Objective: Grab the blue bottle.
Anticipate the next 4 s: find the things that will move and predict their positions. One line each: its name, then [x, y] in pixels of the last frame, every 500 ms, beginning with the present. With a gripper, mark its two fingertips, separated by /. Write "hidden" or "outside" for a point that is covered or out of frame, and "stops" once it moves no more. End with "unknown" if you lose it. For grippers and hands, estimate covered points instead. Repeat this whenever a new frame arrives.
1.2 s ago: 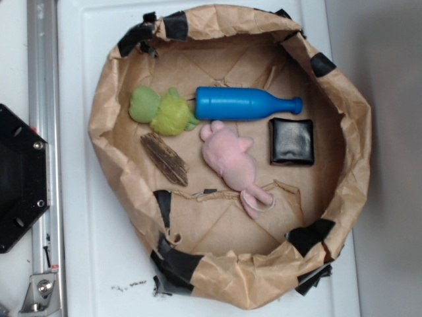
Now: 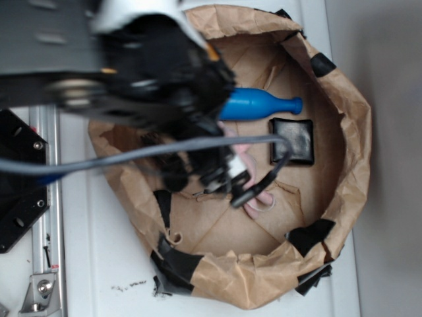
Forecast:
blue plastic bottle: [242, 104] [242, 104] [241, 104] [240, 104] [239, 104] [239, 104] [240, 96] [239, 81] [236, 79]
black robot gripper: [215, 173]/[189, 131] [242, 136]/[222, 95] [253, 129]/[240, 86] [243, 126]/[234, 85] [245, 125]/[236, 85] [253, 125]/[241, 86] [249, 116]/[244, 83] [249, 102]/[247, 69] [250, 101]/[247, 68]

